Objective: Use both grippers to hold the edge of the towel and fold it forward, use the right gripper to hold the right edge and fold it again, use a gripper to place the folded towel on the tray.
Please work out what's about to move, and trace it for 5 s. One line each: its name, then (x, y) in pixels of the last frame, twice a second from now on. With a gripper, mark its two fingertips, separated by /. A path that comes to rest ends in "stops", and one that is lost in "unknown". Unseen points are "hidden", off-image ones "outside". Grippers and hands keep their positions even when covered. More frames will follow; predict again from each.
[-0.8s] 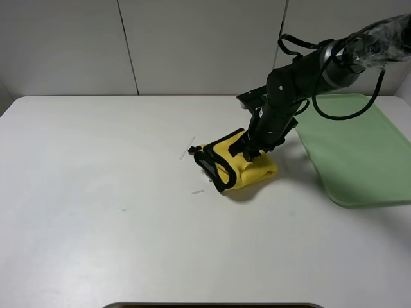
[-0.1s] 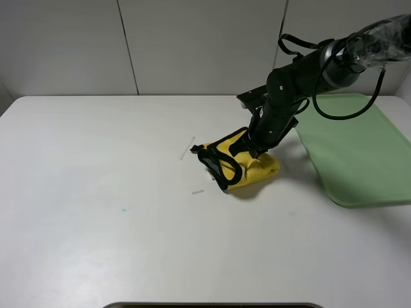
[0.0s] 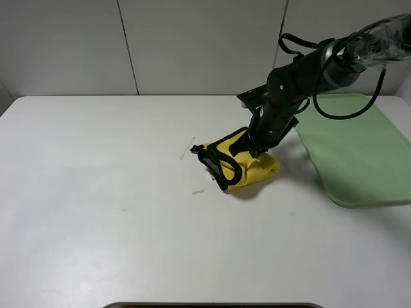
yellow towel with black trim: (237, 161) (244, 161) (251, 160) (261, 153) (297, 141) (330, 133) (349, 132) (350, 134) stops
black robot gripper: (254, 159)/(258, 157) (260, 156)/(264, 154) (267, 155)/(271, 153) (276, 144)/(279, 142) (312, 132)/(316, 130) (347, 124)/(351, 123) (366, 123)/(372, 122) (362, 111)/(392, 114) (358, 100)/(410, 107) outside outside

